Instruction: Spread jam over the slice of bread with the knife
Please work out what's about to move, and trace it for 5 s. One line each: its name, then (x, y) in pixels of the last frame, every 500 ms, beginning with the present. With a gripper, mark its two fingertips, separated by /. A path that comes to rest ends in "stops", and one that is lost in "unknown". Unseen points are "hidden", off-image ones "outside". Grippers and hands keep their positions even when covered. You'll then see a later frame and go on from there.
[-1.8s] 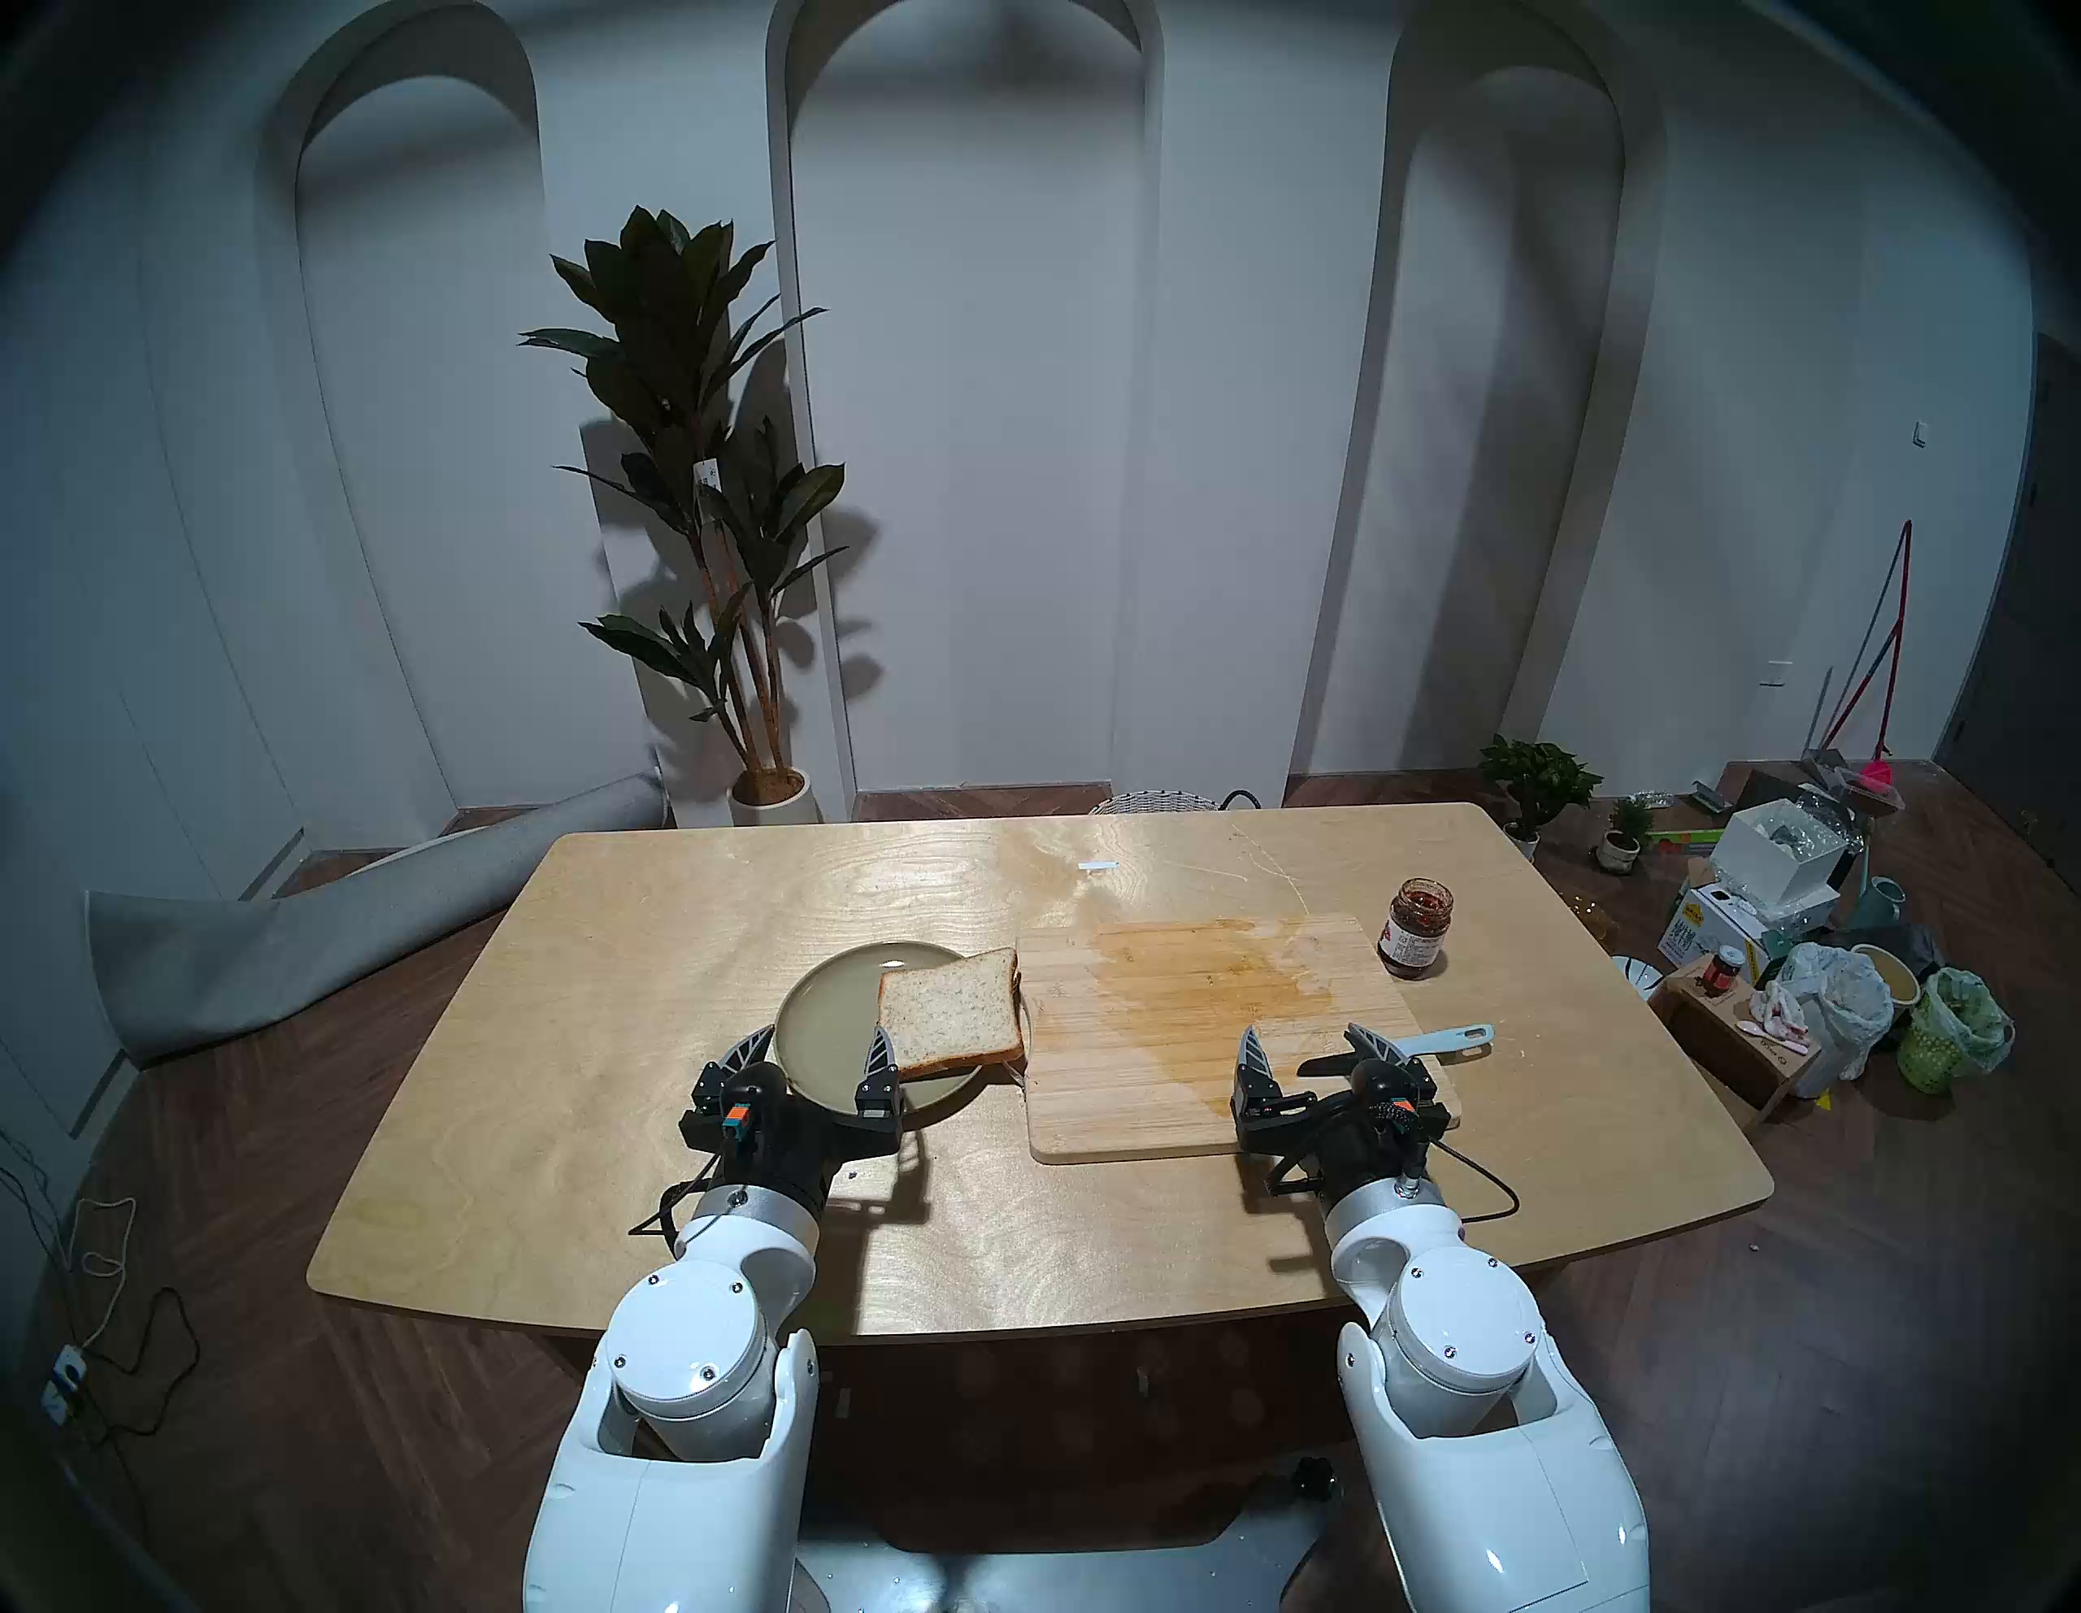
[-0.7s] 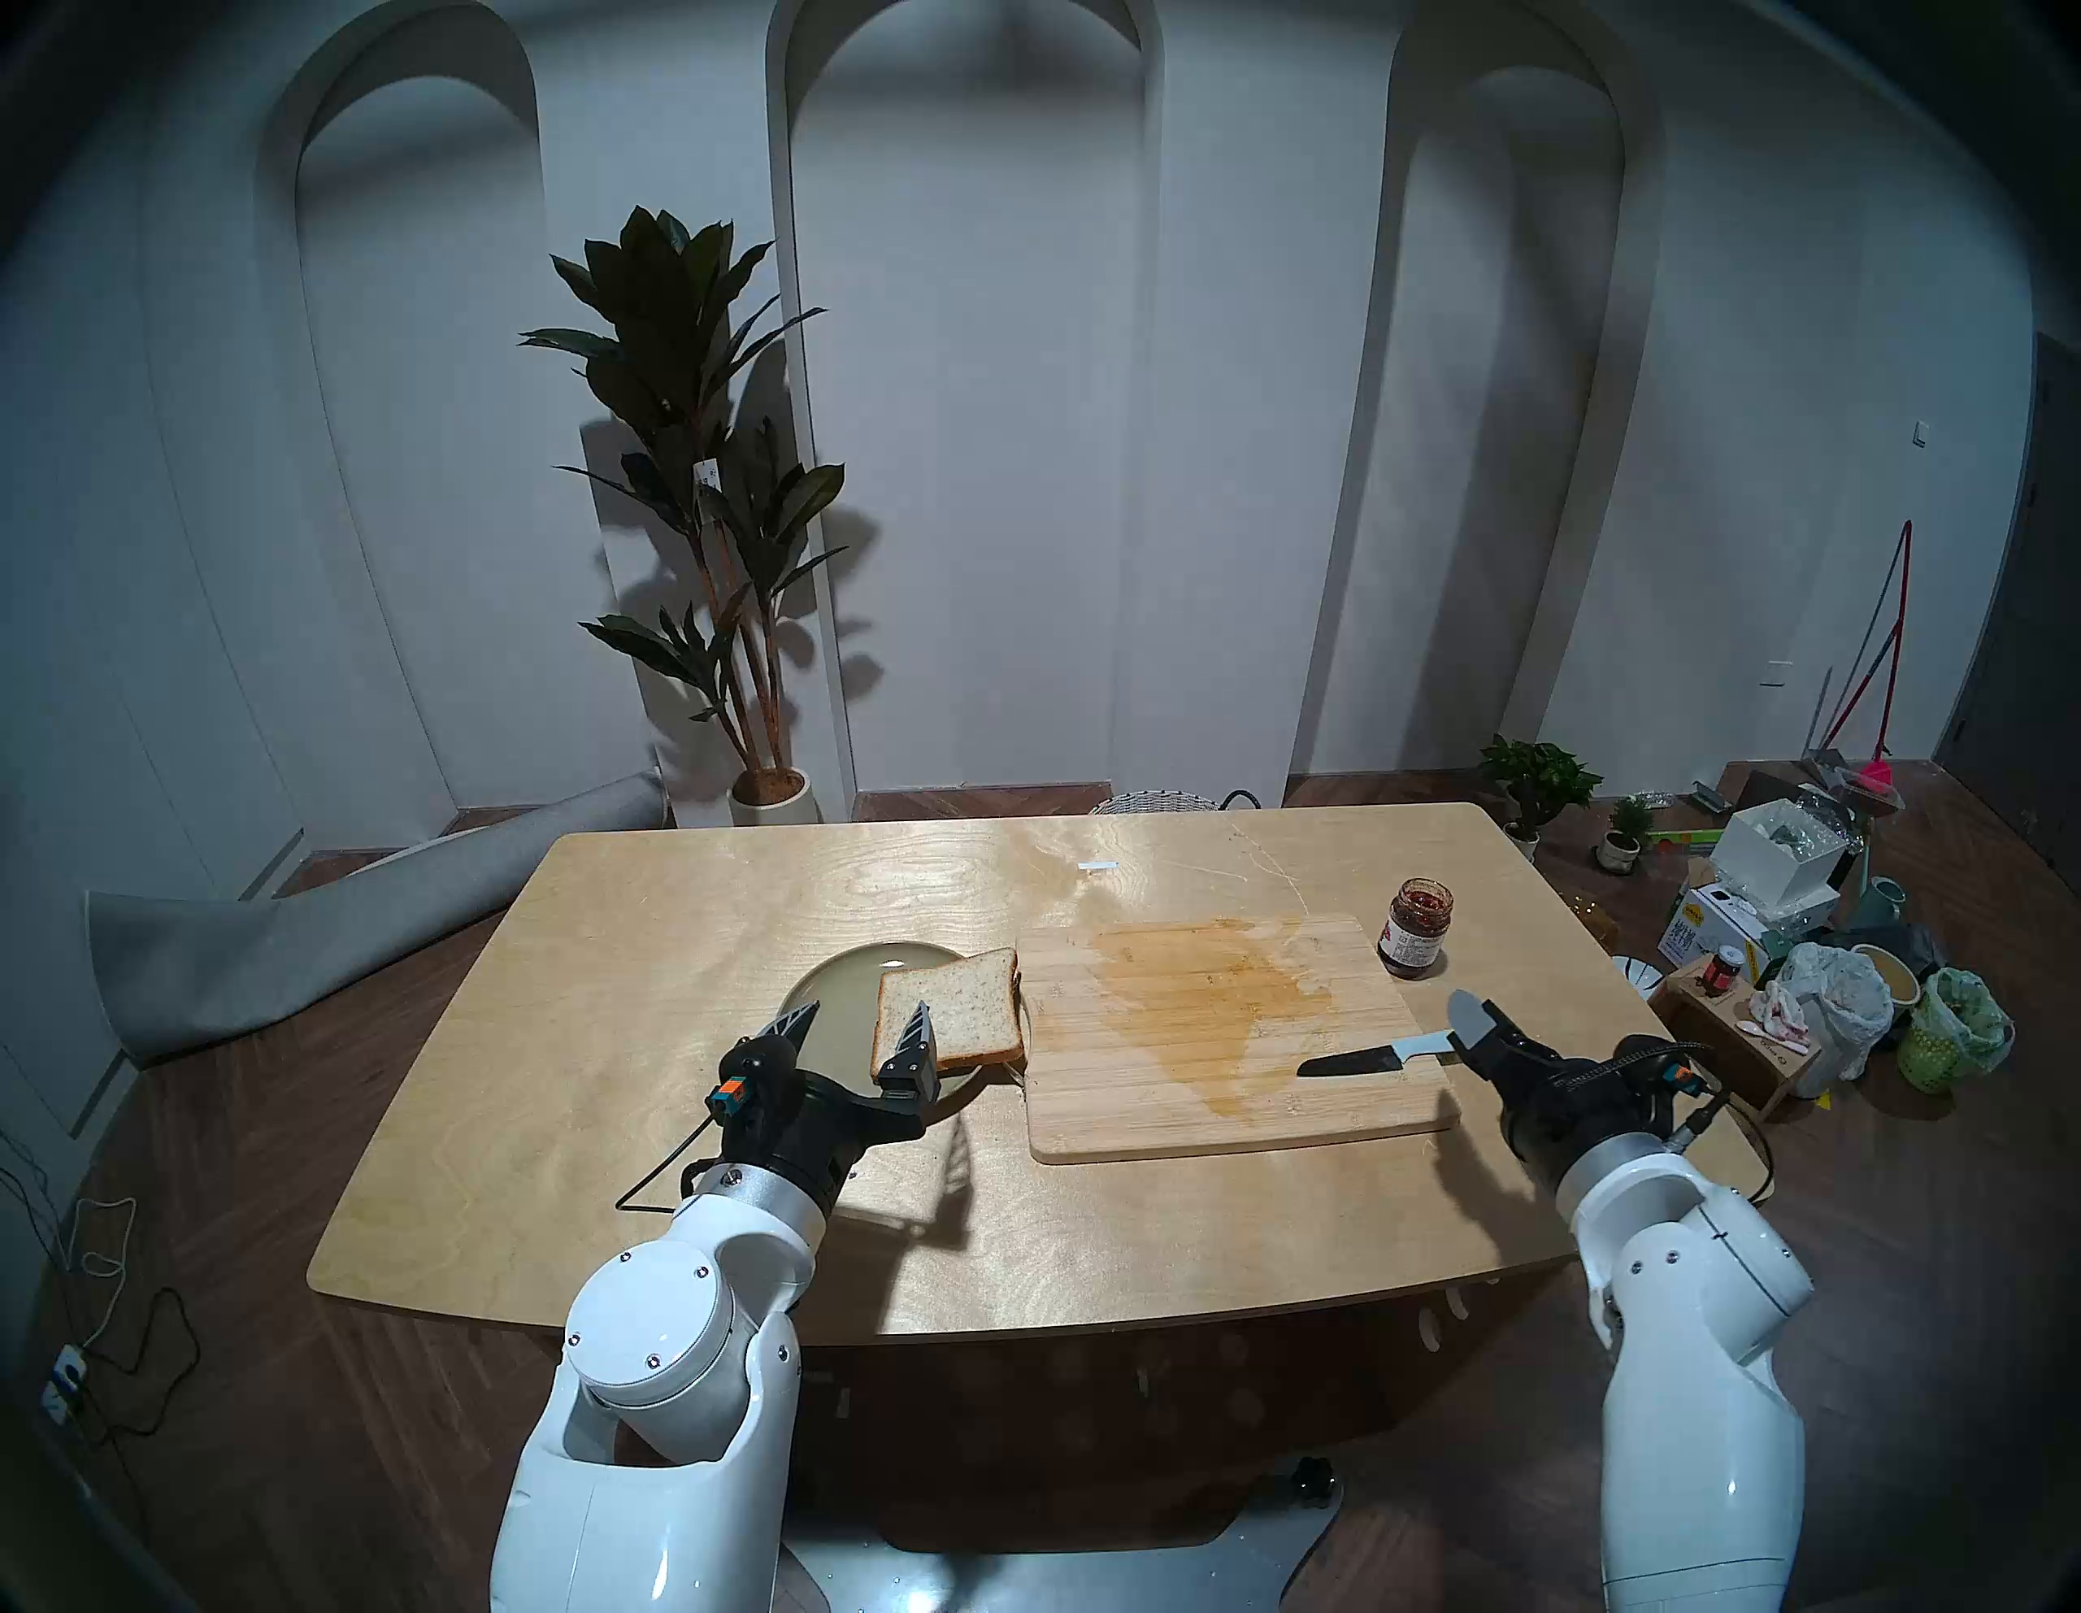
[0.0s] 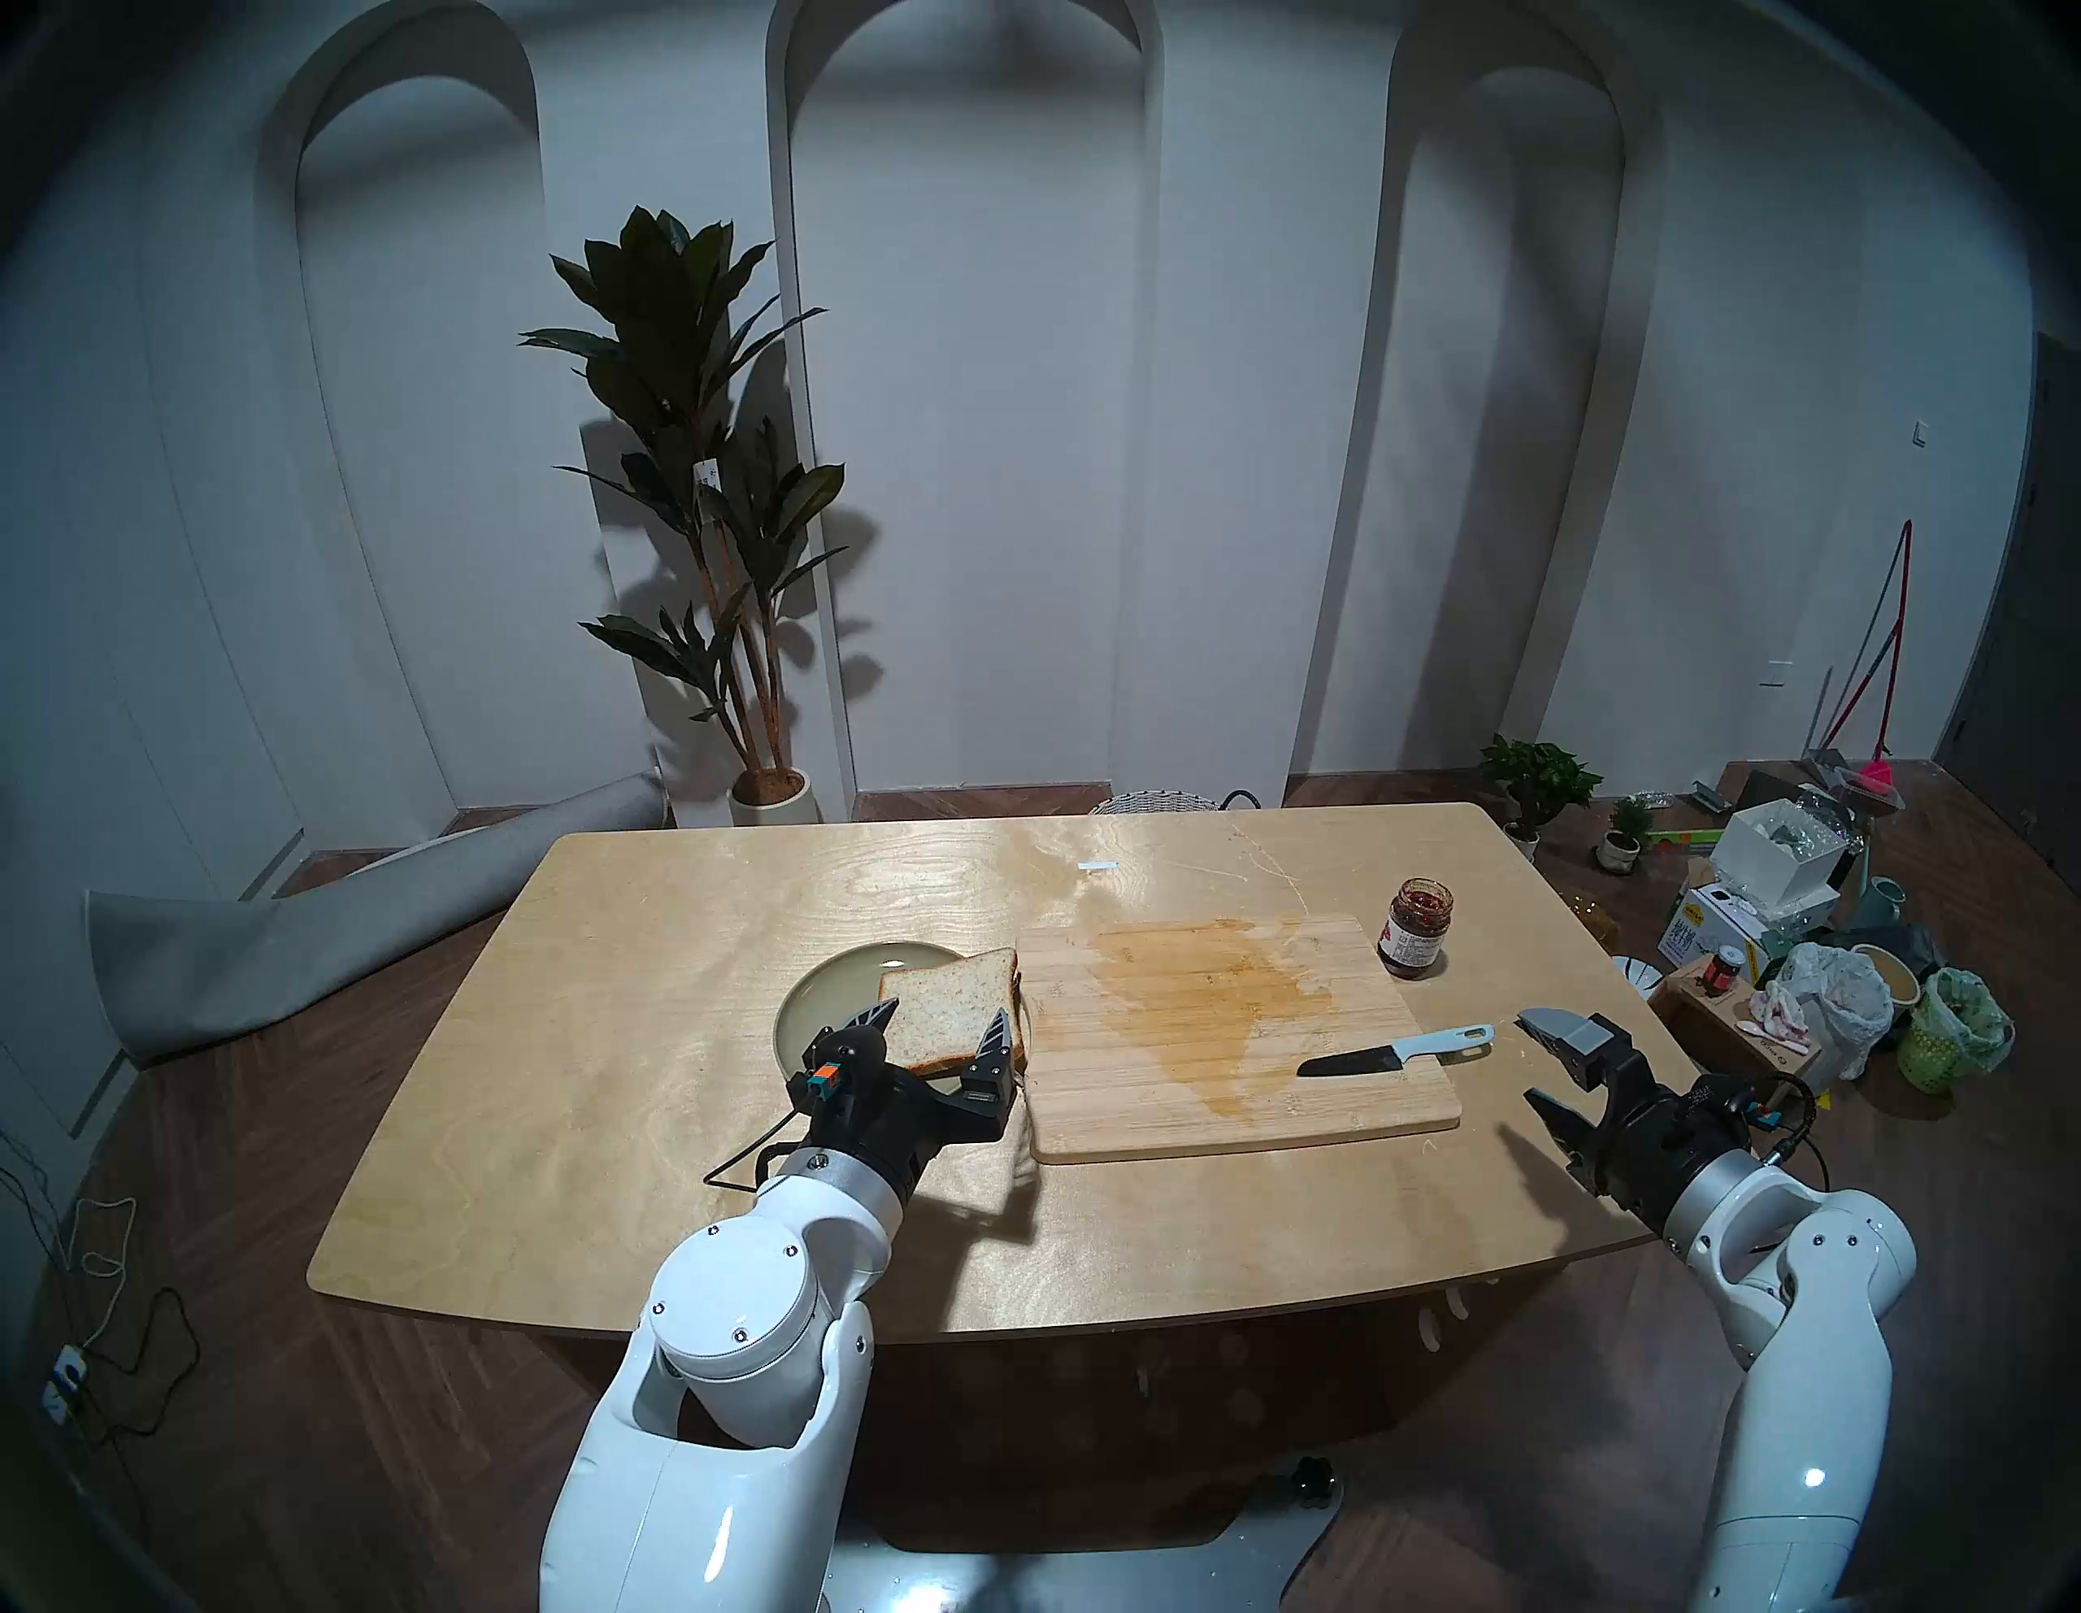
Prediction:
robot's left gripper: (893, 1005)/(992, 1015) (908, 1000)/(1006, 1009) (905, 997)/(1001, 1002) (895, 993)/(990, 995) (884, 992)/(979, 992) (885, 993)/(981, 993) (894, 995)/(990, 994) (887, 997)/(983, 994) (863, 993)/(960, 989) stops
robot's right gripper: (1522, 1080)/(1509, 1008) (1529, 1078)/(1530, 997) (1492, 1091)/(1509, 1004) (1493, 1060)/(1504, 973) (1491, 1052)/(1497, 968) (1483, 1066)/(1488, 984) (1470, 1062)/(1477, 982) (1447, 1050)/(1454, 971) (1432, 1033)/(1437, 957) (1427, 1024)/(1432, 952) (1423, 1018)/(1423, 966)

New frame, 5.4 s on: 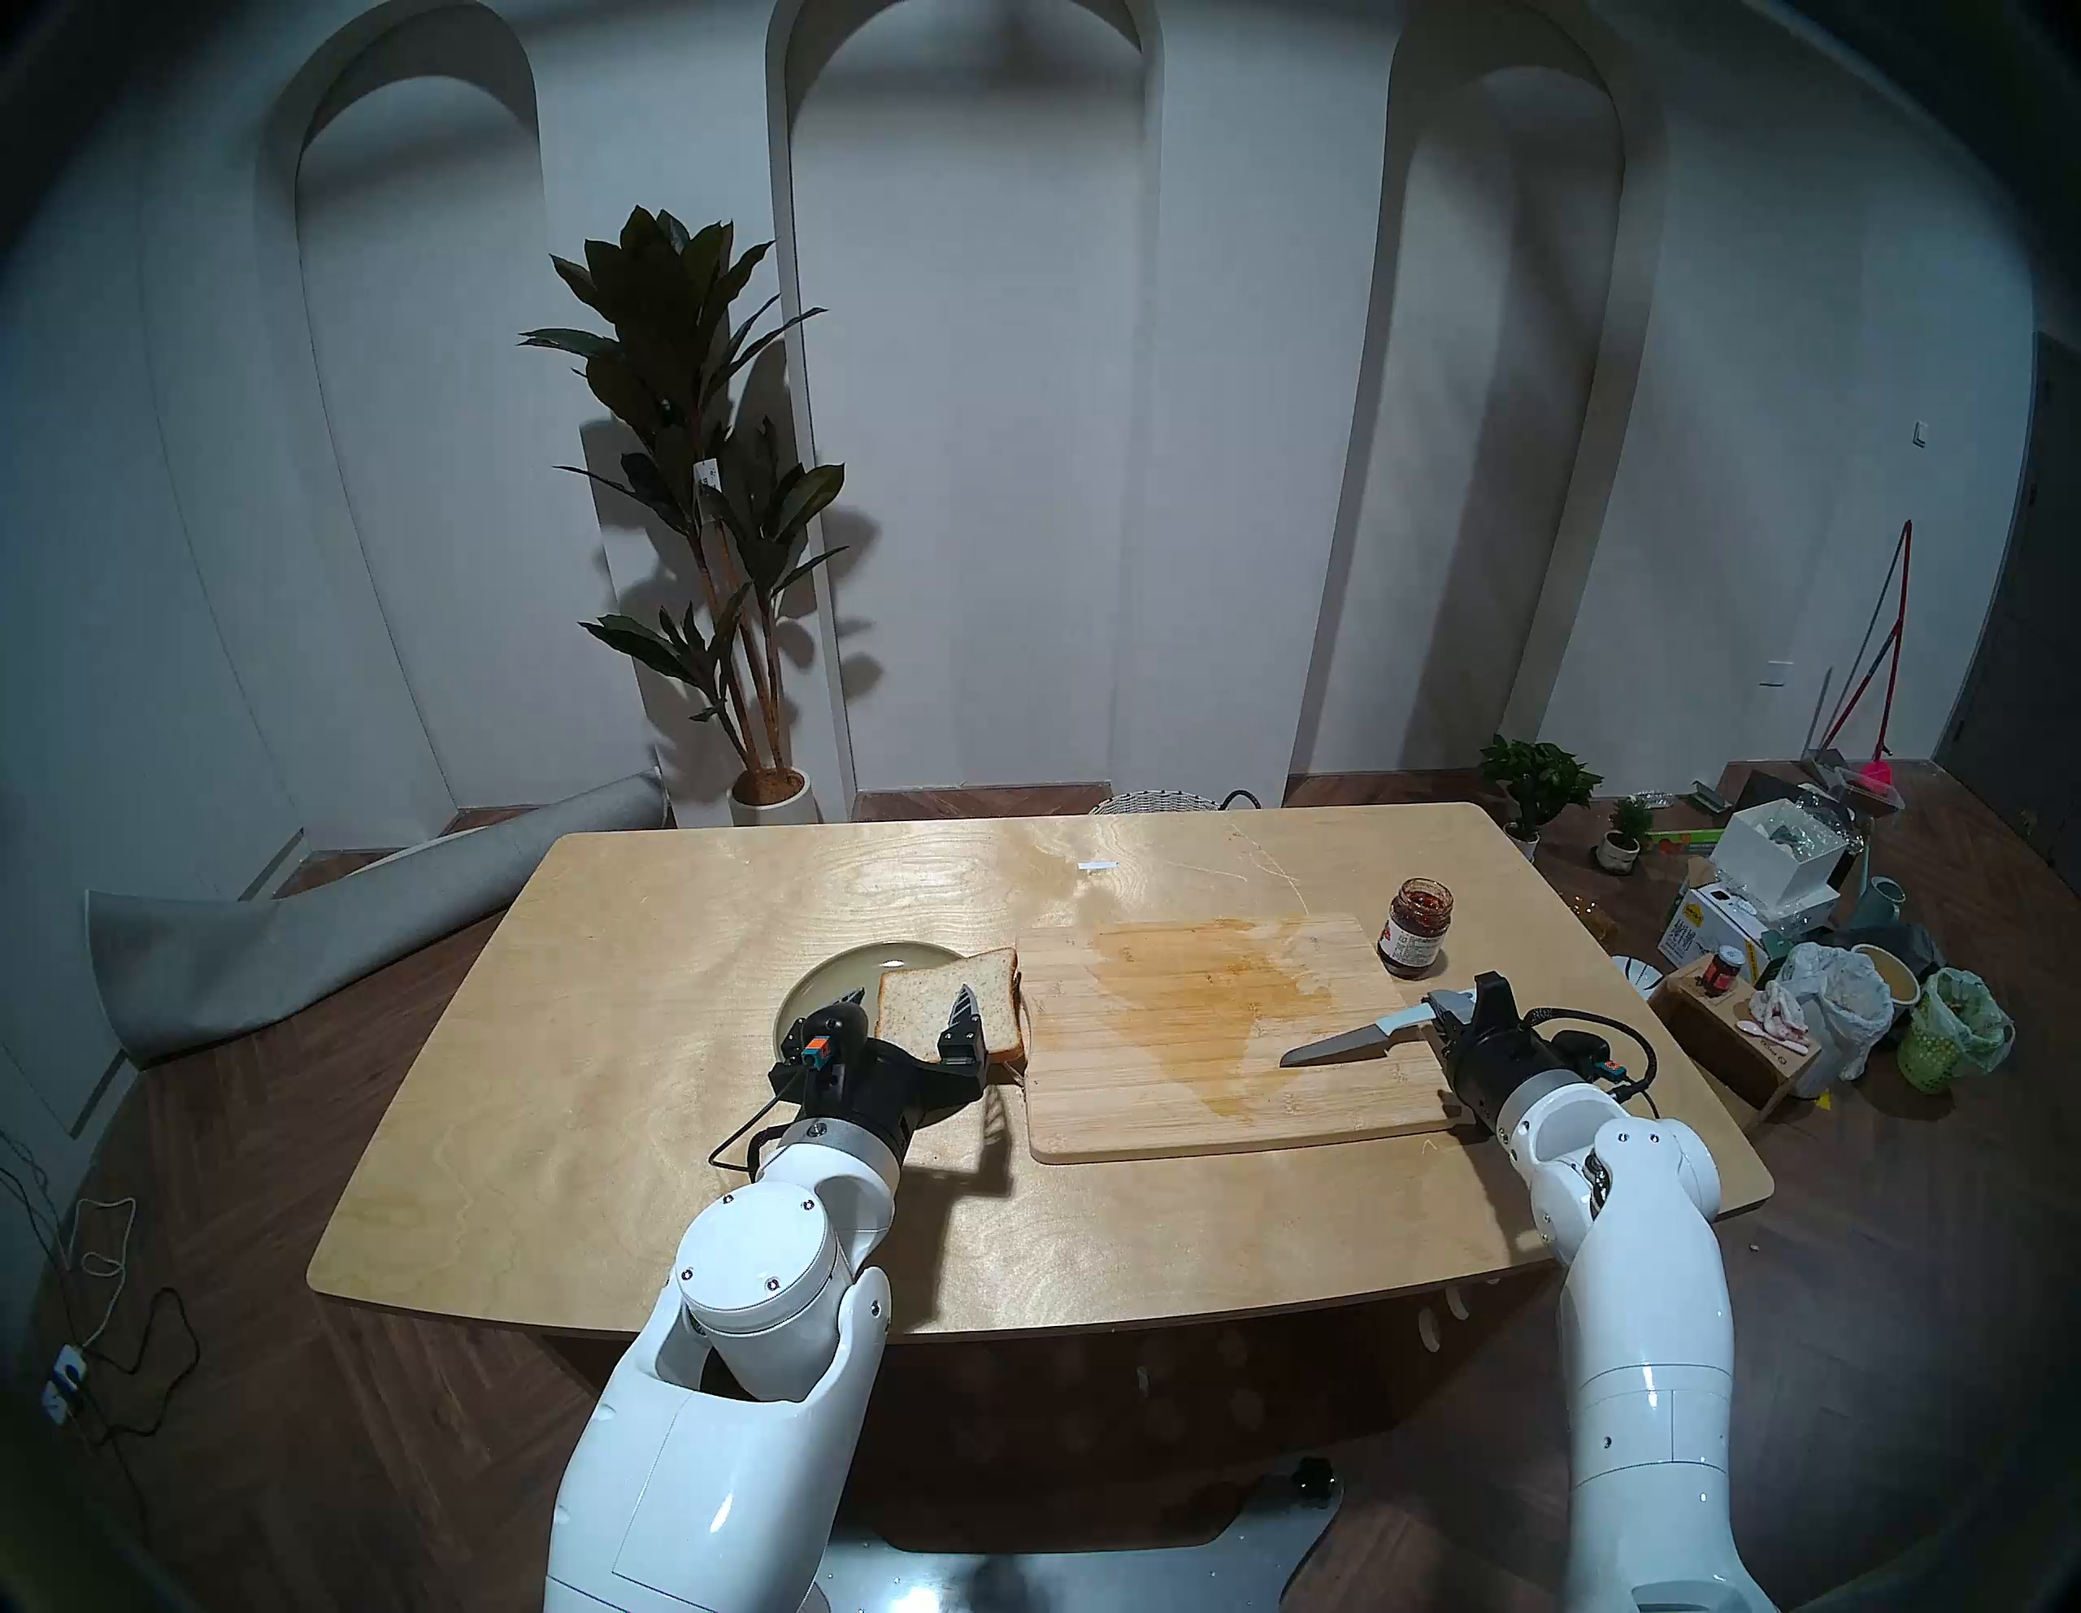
knife with light blue handle: (1375, 1031) (1388, 992) (1453, 868) (1441, 764) (1439, 757) (1444, 772) (1450, 787) (1448, 802) (1451, 800) (1450, 814) (1440, 841)
robot's left gripper: (860, 994)/(956, 992) (860, 987)/(957, 983) (857, 978)/(953, 972) (848, 973)/(944, 964) (832, 967)/(926, 956) (809, 926)/(911, 931) (739, 900)/(845, 921) (729, 909)/(835, 927) (730, 928)/(835, 943) (742, 939)/(846, 953) (725, 939)/(830, 950)
robot's right gripper: (1418, 994)/(1418, 991) (1426, 950)/(1426, 948) (1498, 820)/(1498, 818) (1483, 687)/(1482, 686) (1432, 686)/(1429, 685) (1443, 676)/(1440, 676) (1451, 723)/(1448, 723) (1454, 723)/(1451, 723) (1442, 730)/(1439, 730) (1455, 729)/(1452, 729) (1420, 790)/(1417, 790)

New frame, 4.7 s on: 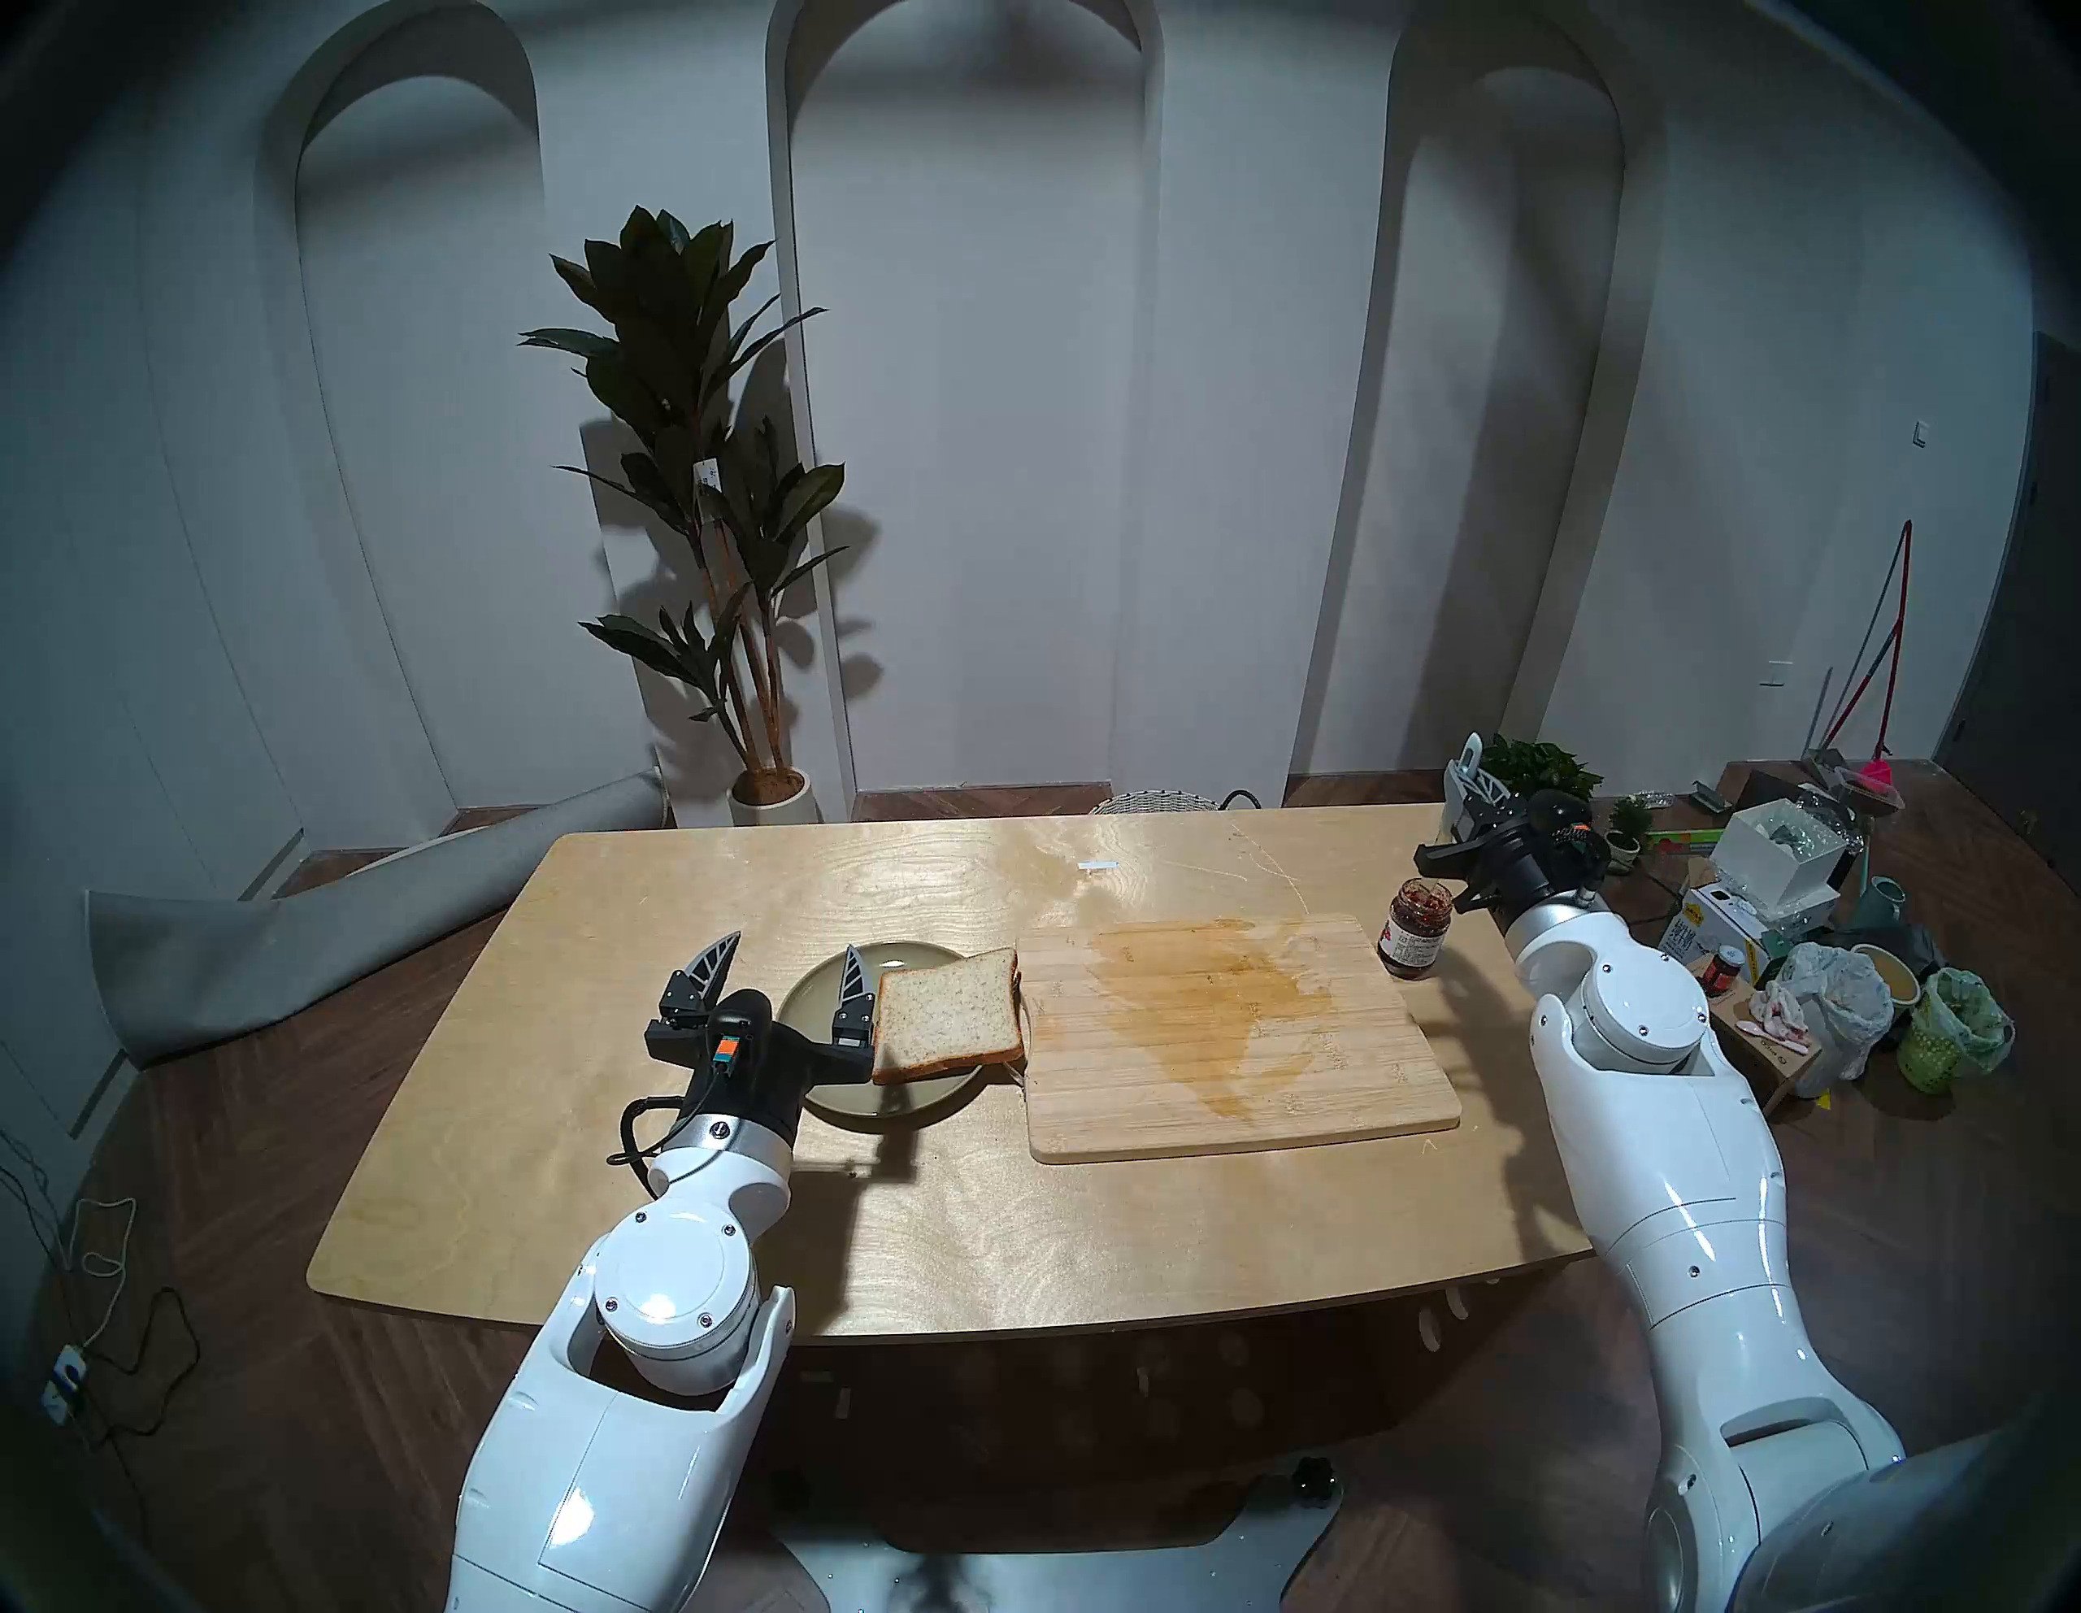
knife with light blue handle: (1447, 829) (1435, 851) (1428, 869) (1422, 880) (1429, 887) stops
robot's right gripper: (1440, 758)/(1437, 758) (1417, 795)/(1414, 795) (1416, 816)/(1413, 817) (1388, 825)/(1386, 826) (1404, 830)/(1401, 832) (1412, 844)/(1410, 845) (1409, 840)/(1407, 841) (1403, 824)/(1401, 826) (1405, 837)/(1403, 839) stops

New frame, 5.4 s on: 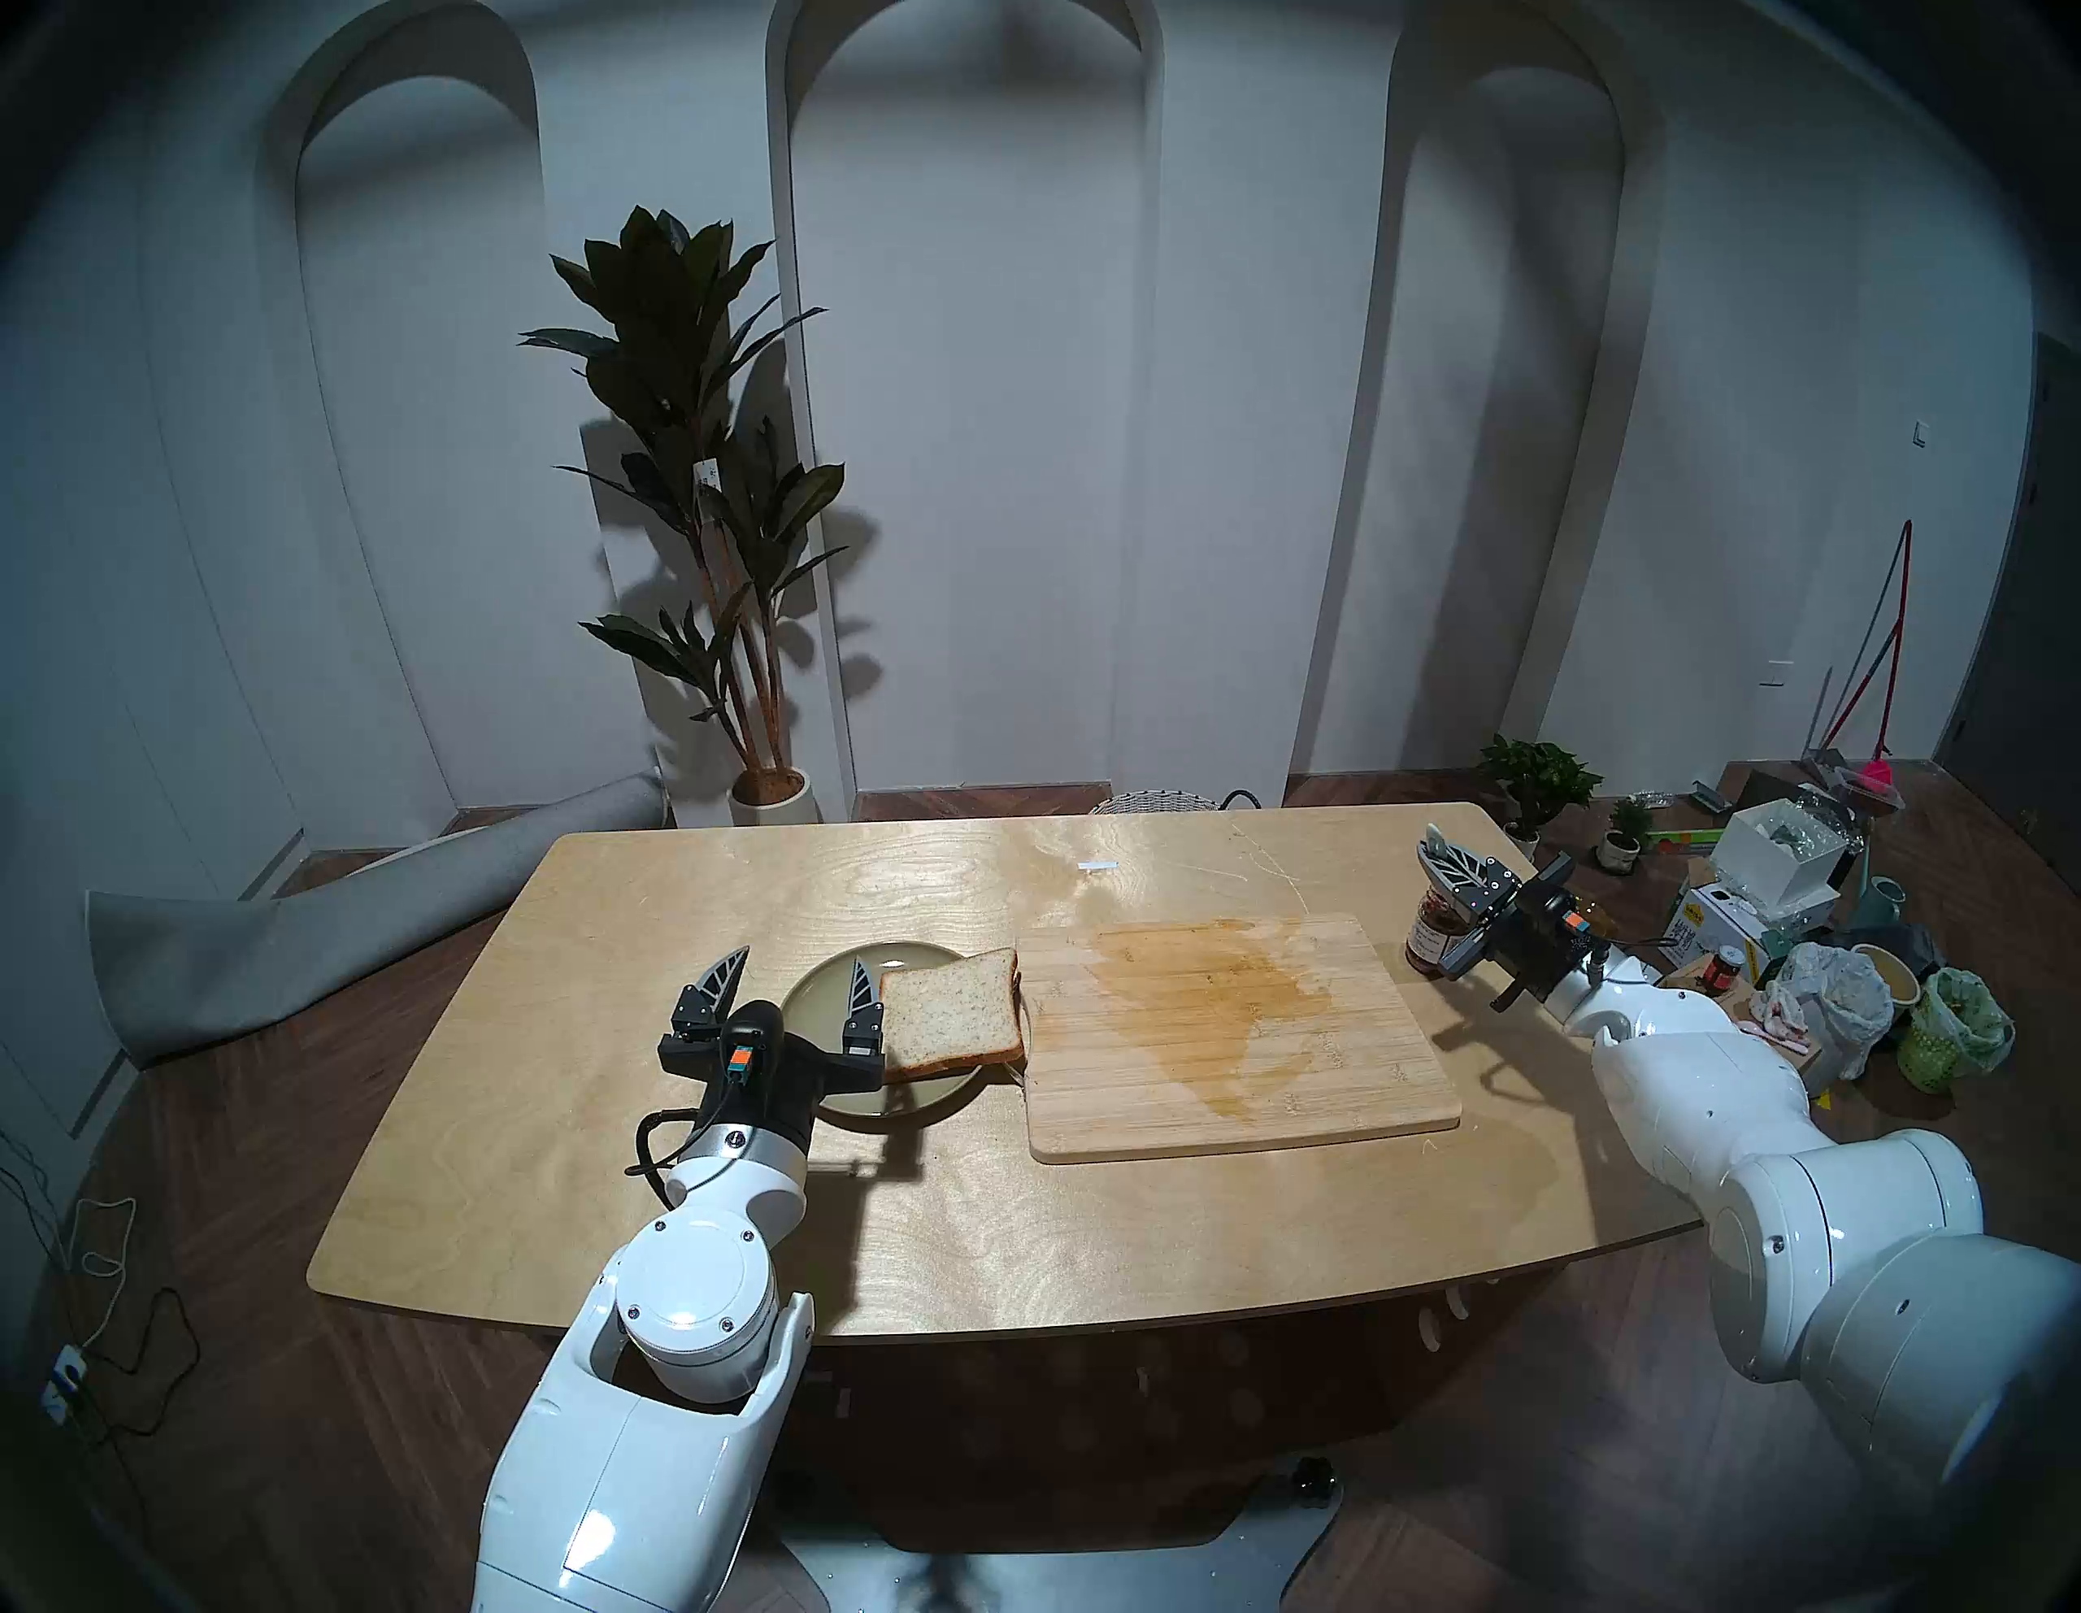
knife with light blue handle: (1440, 894) (1442, 894) (1445, 891) (1447, 883) (1452, 871) (1459, 855) (1460, 843) (1460, 827) (1448, 827) (1438, 831) (1416, 810)
robot's right gripper: (1408, 841)/(1406, 842) (1413, 836)/(1411, 838) (1411, 837)/(1409, 839) (1417, 823)/(1416, 825) (1420, 815)/(1418, 816) (1427, 793)/(1425, 795) (1428, 785)/(1426, 787) (1427, 766)/(1425, 768) (1414, 762)/(1412, 764) (1399, 775)/(1397, 778) (1412, 749)/(1410, 751)

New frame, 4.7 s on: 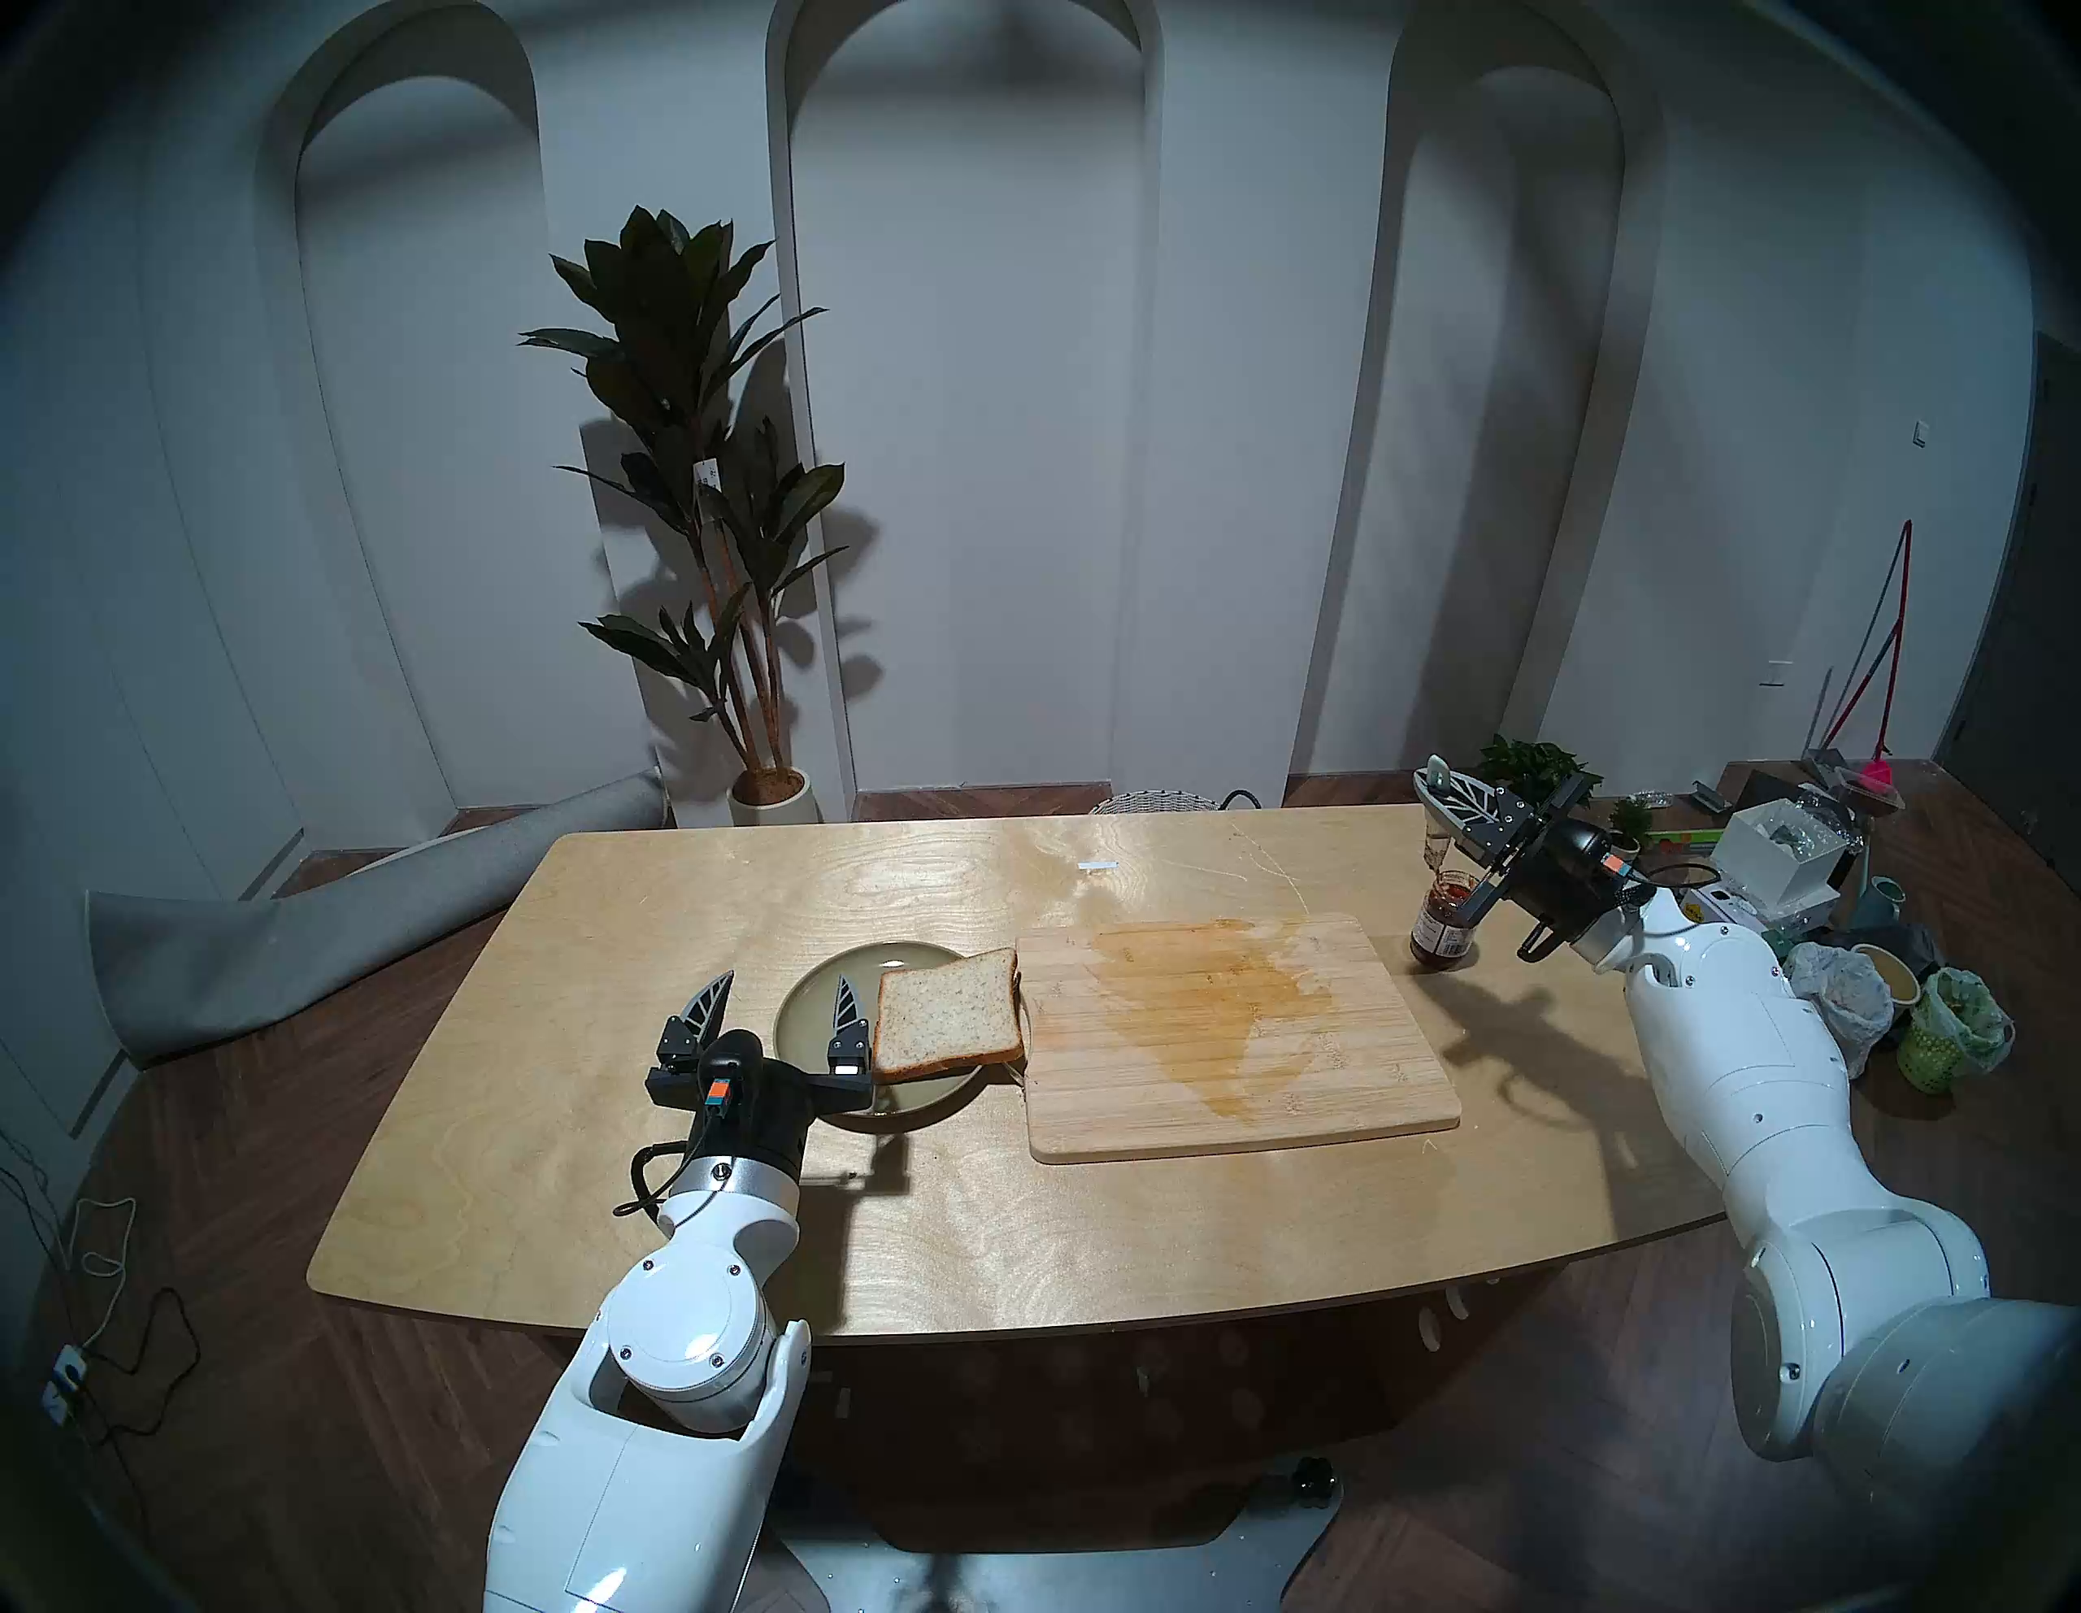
knife with light blue handle: (1437, 829) (1401, 797) (1245, 810) (1185, 856) (1125, 902) (1073, 935) (1042, 944) (1052, 935) stops
robot's left gripper: (728, 977)/(832, 979) (735, 971)/(839, 975) (724, 954)/(829, 965) (725, 965)/(827, 990) (716, 960)/(811, 995) (716, 964)/(803, 996) (723, 1010)/(799, 1030) (717, 1029)/(781, 1023) (726, 1050)/(787, 1029) (742, 1032)/(802, 1011) (748, 1039)/(810, 1024)
robot's right gripper: (1403, 773)/(1401, 776) (1392, 740)/(1390, 742) (1244, 749)/(1242, 750) (1192, 768)/(1190, 768) (1153, 831)/(1152, 830) (1121, 900)/(1120, 898) (1098, 911)/(1098, 909) (1117, 908)/(1117, 905) stops

